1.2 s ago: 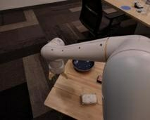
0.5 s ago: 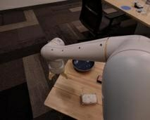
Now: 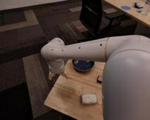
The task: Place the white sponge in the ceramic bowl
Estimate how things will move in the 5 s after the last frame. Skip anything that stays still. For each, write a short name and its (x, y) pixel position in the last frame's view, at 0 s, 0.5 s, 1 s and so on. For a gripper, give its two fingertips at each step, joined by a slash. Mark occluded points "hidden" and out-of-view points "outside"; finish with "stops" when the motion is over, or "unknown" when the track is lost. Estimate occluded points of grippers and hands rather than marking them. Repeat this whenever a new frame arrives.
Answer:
robot gripper with yellow fingers: (50, 80)/(67, 78) (50, 80)/(67, 78) (50, 80)/(67, 78) (51, 80)/(68, 79) (60, 83)/(77, 84) (75, 88)/(90, 93) (82, 92)/(97, 98) (82, 92)/(97, 99) (82, 93)/(97, 99) (81, 92)/(99, 94) (85, 95)/(98, 90)

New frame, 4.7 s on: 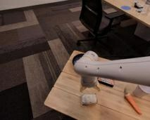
white sponge: (89, 99) (89, 99) (89, 99) (89, 99) (89, 99) (89, 99) (90, 99) (90, 99) (95, 89) (98, 83) (94, 65)
robot gripper with yellow fingers: (81, 92)/(100, 91) (88, 97)/(97, 89) (90, 103)/(92, 92) (89, 103)/(91, 92) (89, 104)/(91, 93) (89, 106)/(91, 94) (89, 106)/(91, 95) (90, 105)/(91, 96) (93, 94)/(95, 86) (97, 89)/(98, 81) (94, 70)/(94, 62)

